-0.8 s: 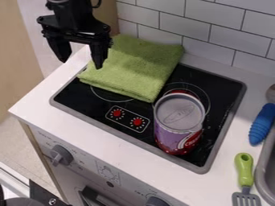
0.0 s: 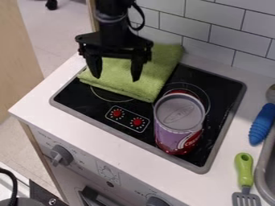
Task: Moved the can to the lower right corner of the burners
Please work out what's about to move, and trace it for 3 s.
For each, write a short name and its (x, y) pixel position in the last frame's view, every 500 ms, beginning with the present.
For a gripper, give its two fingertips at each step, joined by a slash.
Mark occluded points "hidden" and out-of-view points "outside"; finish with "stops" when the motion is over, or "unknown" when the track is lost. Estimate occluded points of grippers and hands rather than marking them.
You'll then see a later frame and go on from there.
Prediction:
purple and red can: (179, 123) (179, 123) (179, 123) (178, 127) (177, 138) (178, 143) (178, 143)
black robot gripper: (97, 78)/(135, 81) (127, 82)/(164, 82) (138, 93)/(175, 89) (137, 103)/(177, 98) (138, 116)/(180, 109) (138, 112)/(179, 105) (135, 96)/(175, 91)

